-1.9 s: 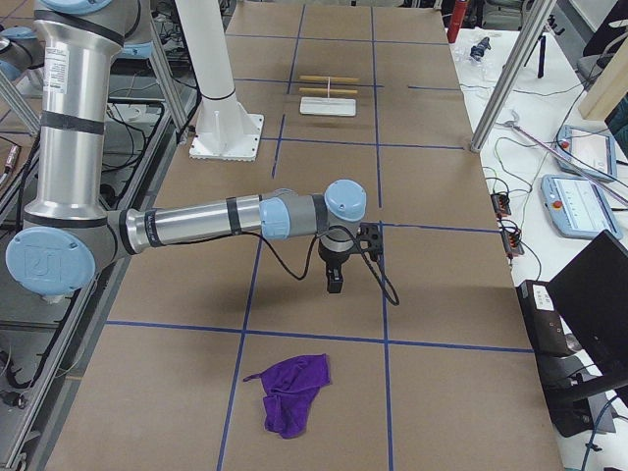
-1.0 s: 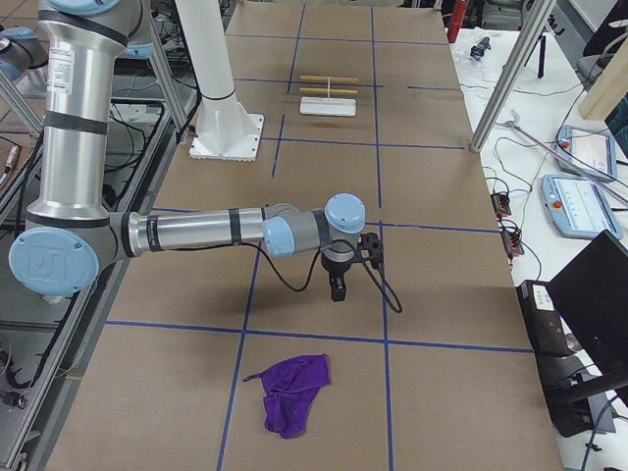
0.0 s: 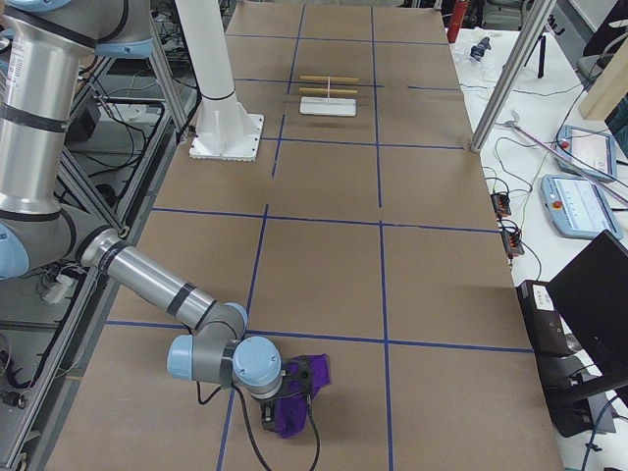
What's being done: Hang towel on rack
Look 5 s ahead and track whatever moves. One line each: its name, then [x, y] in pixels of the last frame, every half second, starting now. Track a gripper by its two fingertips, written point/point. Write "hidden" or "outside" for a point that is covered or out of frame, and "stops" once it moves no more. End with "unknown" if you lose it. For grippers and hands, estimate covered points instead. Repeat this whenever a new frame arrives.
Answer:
purple towel: [293, 392] [293, 392] [293, 392] [293, 392] [302, 387] [315, 358] [341, 279] [356, 200] [351, 140] [340, 124] [329, 108]
robot's left gripper: outside/[352, 1] outside/[352, 1] outside/[353, 1] outside/[352, 1] outside/[352, 2] outside/[353, 3] [361, 1]/[357, 5] [365, 10]/[362, 12] [362, 39]/[365, 39] [350, 67]/[360, 69] [346, 69]/[359, 72]
robot's right gripper: [270, 378]/[272, 415] [261, 389]/[260, 423] [276, 386]/[275, 421] [269, 397]/[267, 420] [276, 401]/[276, 402] [302, 359]/[302, 360] [338, 257]/[338, 257] [365, 159]/[365, 160] [350, 98]/[350, 99] [333, 73]/[333, 74] [328, 68]/[328, 69]

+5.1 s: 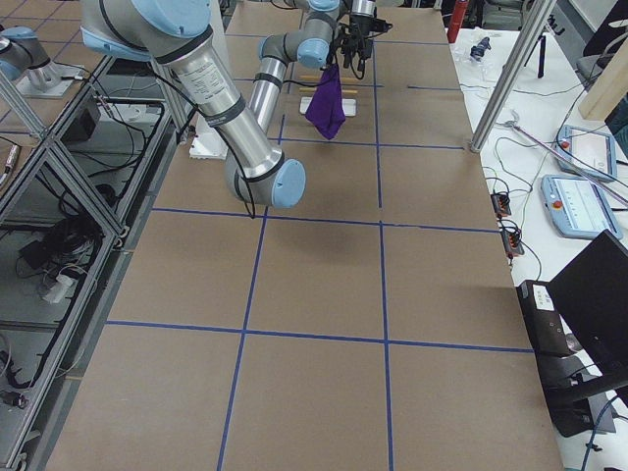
purple towel: [327, 105] [327, 105] [327, 105] [326, 105] [325, 106] [325, 107] [326, 102] [327, 97] [333, 92] stops
robot's left gripper: [345, 70]/[358, 73] [334, 77]/[346, 80] [334, 81]/[338, 82] [332, 80]/[336, 81] [331, 80]/[332, 80] [331, 80]/[332, 80] [330, 78]/[331, 78] [332, 66]/[332, 66] [338, 59]/[338, 59] stops
robot's right gripper: [328, 68]/[328, 69] [327, 69]/[327, 69] [327, 69]/[327, 70] [327, 69]/[327, 69] [327, 69]/[326, 69] [328, 65]/[327, 73] [324, 58]/[321, 81] [324, 67]/[319, 92] [327, 80]/[321, 104] [328, 92]/[322, 115] [329, 100]/[322, 123]

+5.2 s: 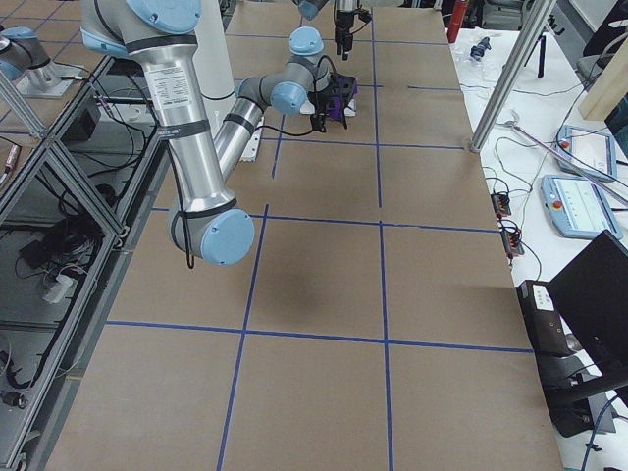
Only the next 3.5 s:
robot's left gripper: [336, 57]/[342, 62] [338, 53]/[342, 61] [353, 26]/[349, 35] outside/[354, 6] outside outside stops
robot's right gripper: [330, 108]/[322, 131] [331, 154]/[326, 175] [331, 217]/[333, 241] [332, 265]/[335, 297] [317, 290]/[321, 326] [314, 291]/[318, 325] [314, 284]/[317, 317] [323, 274]/[327, 305]

